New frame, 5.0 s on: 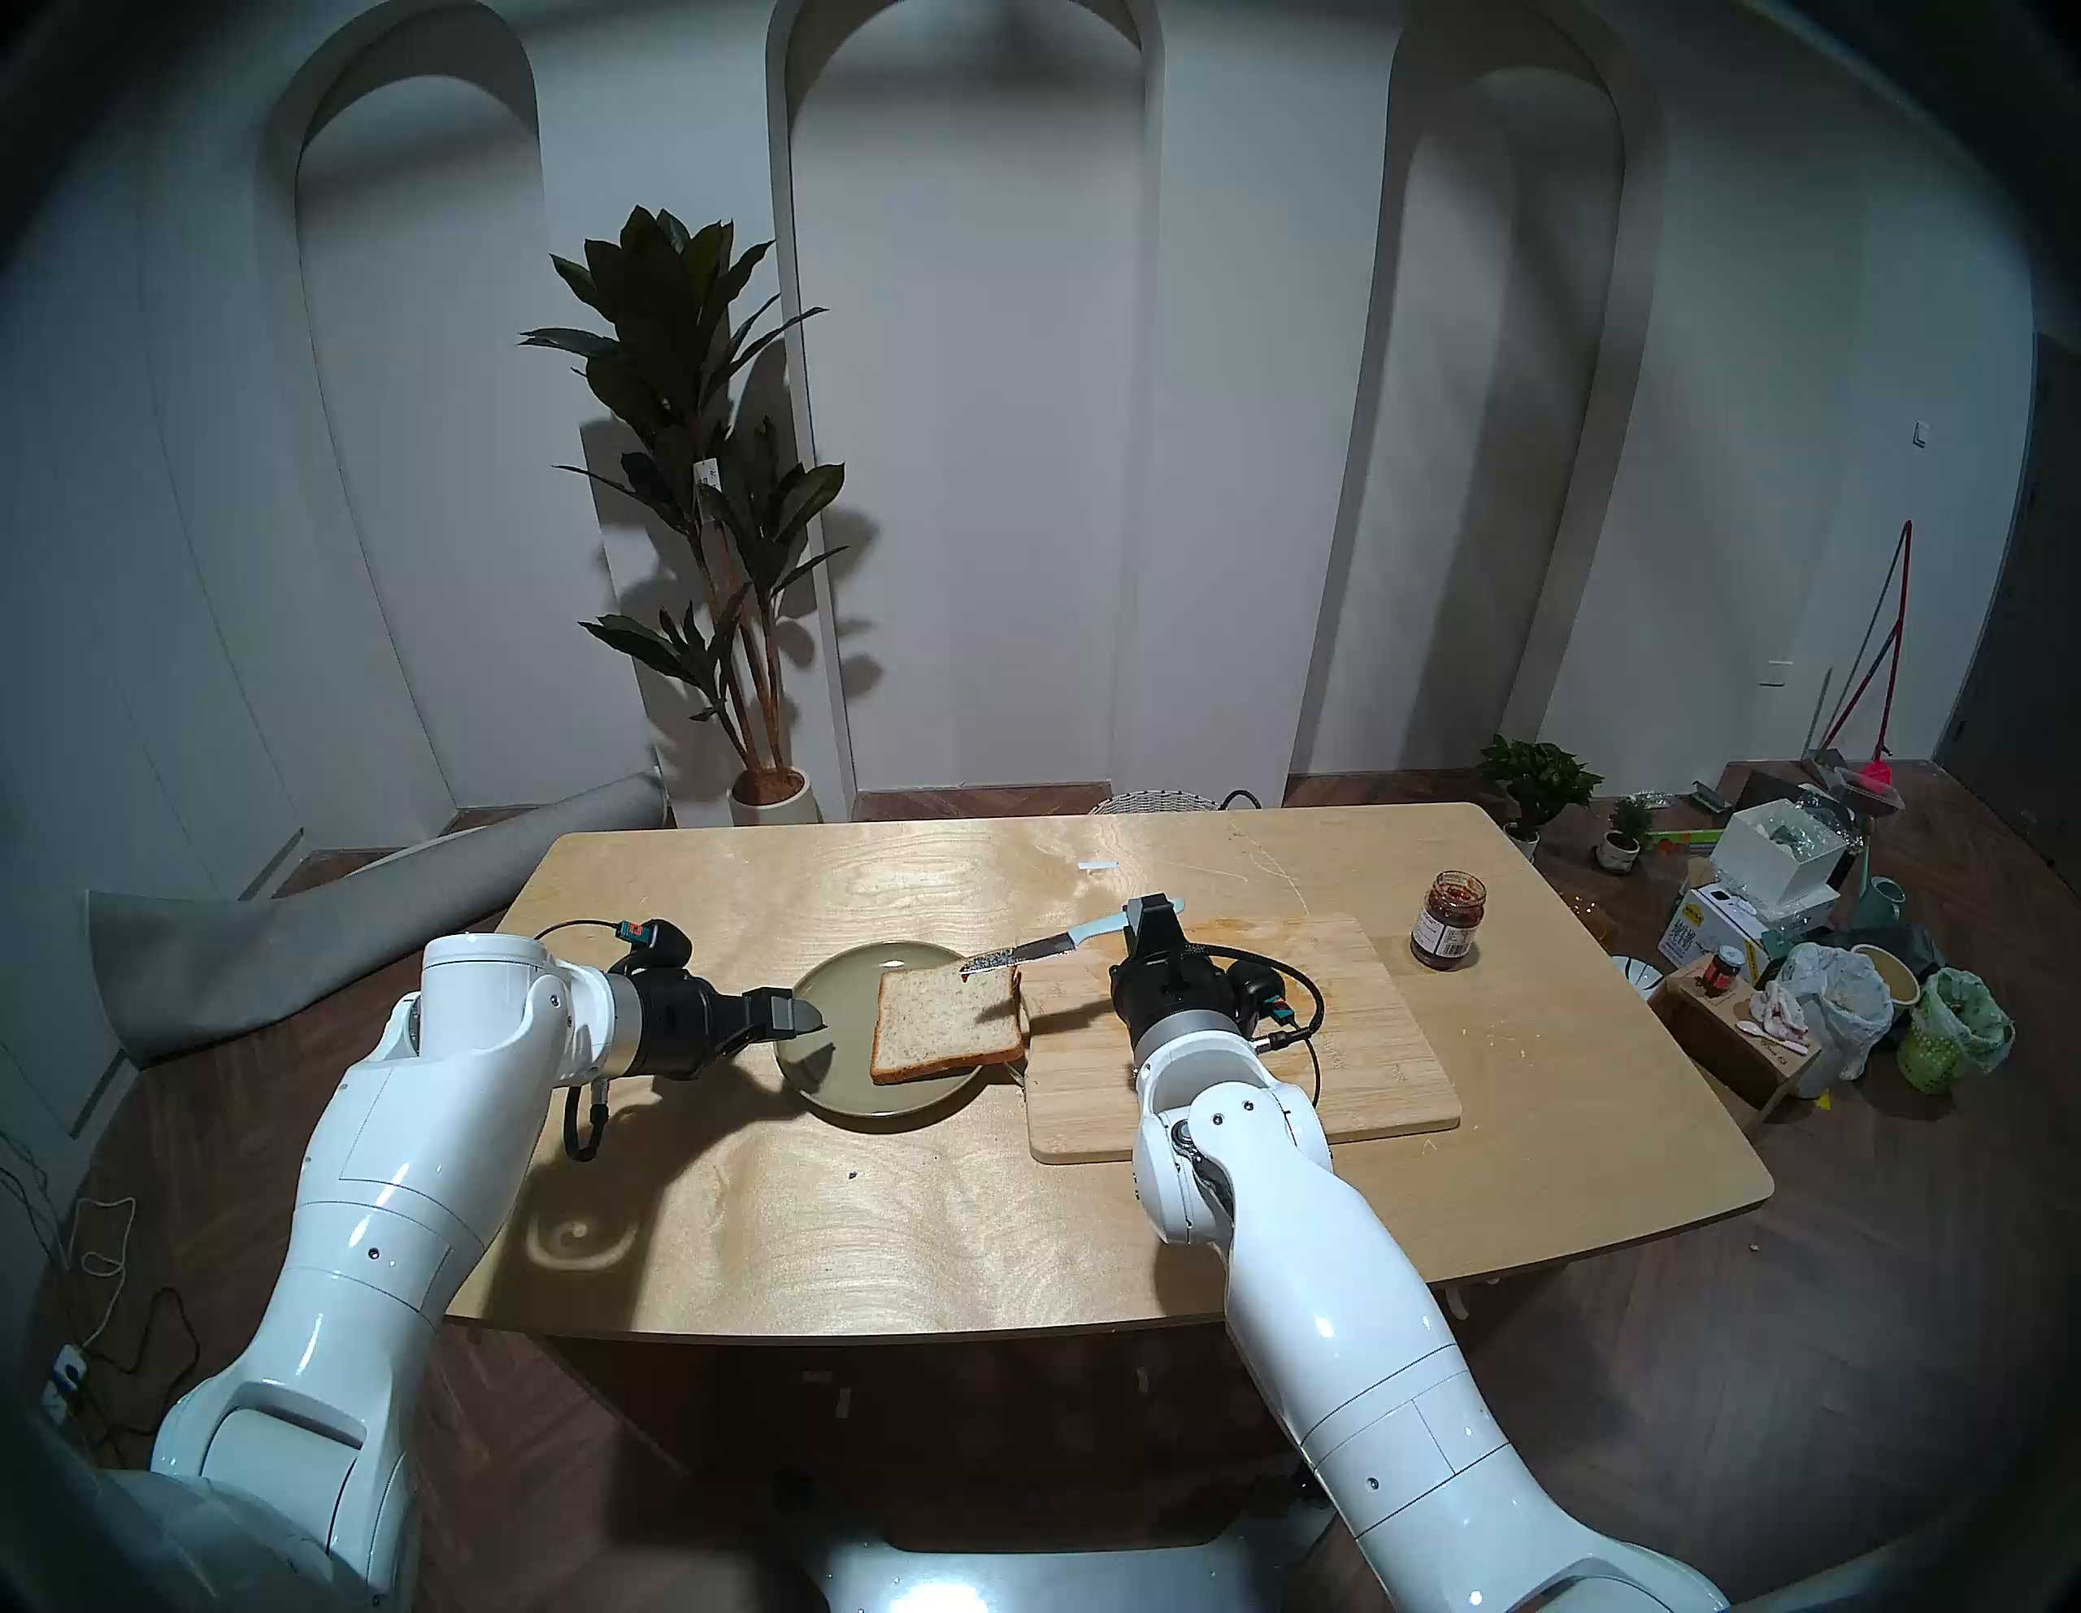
knife with light blue handle: (1060, 940) (1053, 963) (1046, 972) (1047, 972) (1053, 972) (1055, 974) (1048, 983) (1059, 983) (1100, 971) (1130, 937) (1158, 896)
robot's left gripper: (748, 1039)/(810, 1024) (752, 1037)/(816, 1021) (775, 1041)/(822, 1029) (786, 1046)/(803, 1042) (776, 1042)/(790, 1038) (777, 1039)/(788, 1036) (780, 1037)/(786, 1036) (779, 1032)/(781, 1032) (772, 1031)/(774, 1030) (764, 1029)/(766, 1028) (720, 988)/(782, 966)
robot's right gripper: (1120, 905)/(1120, 902) (1104, 918)/(1103, 915) (1097, 929)/(1096, 927) (1095, 928)/(1095, 926) (1106, 930)/(1106, 928) (1100, 928)/(1100, 926) (1090, 932)/(1089, 930) (1100, 933)/(1099, 931) (1141, 934)/(1140, 933) (1181, 884)/(1180, 882) (1196, 857)/(1195, 855)

